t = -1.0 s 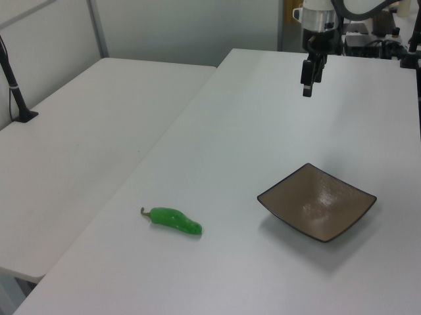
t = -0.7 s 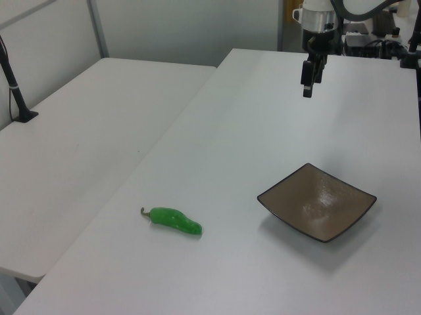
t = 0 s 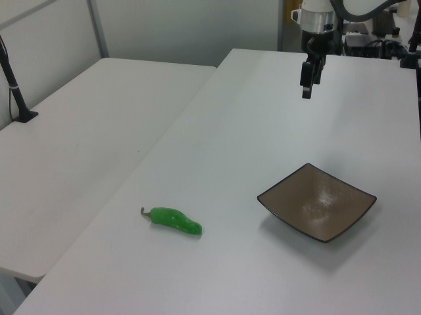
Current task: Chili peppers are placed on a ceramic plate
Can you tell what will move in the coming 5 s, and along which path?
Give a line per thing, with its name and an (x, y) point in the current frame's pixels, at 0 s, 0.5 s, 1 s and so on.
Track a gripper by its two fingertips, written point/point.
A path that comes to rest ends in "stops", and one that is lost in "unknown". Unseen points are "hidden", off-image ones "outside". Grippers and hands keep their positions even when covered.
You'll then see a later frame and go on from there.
green chili pepper: (174, 220) (174, 220) (174, 220) (174, 220) (174, 220) (174, 220) (174, 220) (174, 220) (174, 219) (175, 216) (177, 208)
gripper: (316, 85)/(307, 99) (311, 89)/(303, 103) (284, 98)/(276, 111) (242, 117)/(228, 126) (216, 147)/(199, 157) (201, 185)/(181, 197) (196, 200)/(176, 215) (191, 205)/(171, 219) (183, 210)/(170, 220) (180, 215)/(173, 221) (177, 205)/(170, 210)

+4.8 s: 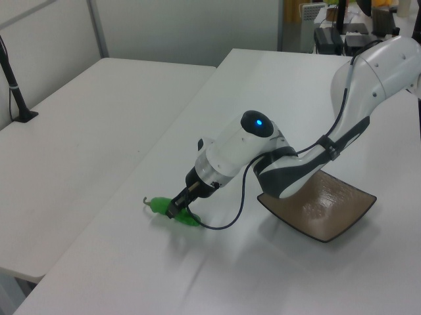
green chili pepper: (173, 210) (185, 205) (200, 193) (227, 180) (259, 175) (287, 168) (311, 196) stops
gripper: (178, 209)/(170, 215) (185, 203)/(178, 209) (204, 193)/(198, 199) (227, 176)/(222, 183) (261, 174)/(257, 182) (288, 165)/(284, 174) (299, 161)/(293, 175) (308, 152)/(303, 177) (309, 124)/(306, 145) (313, 95)/(304, 111) (314, 89)/(305, 102)

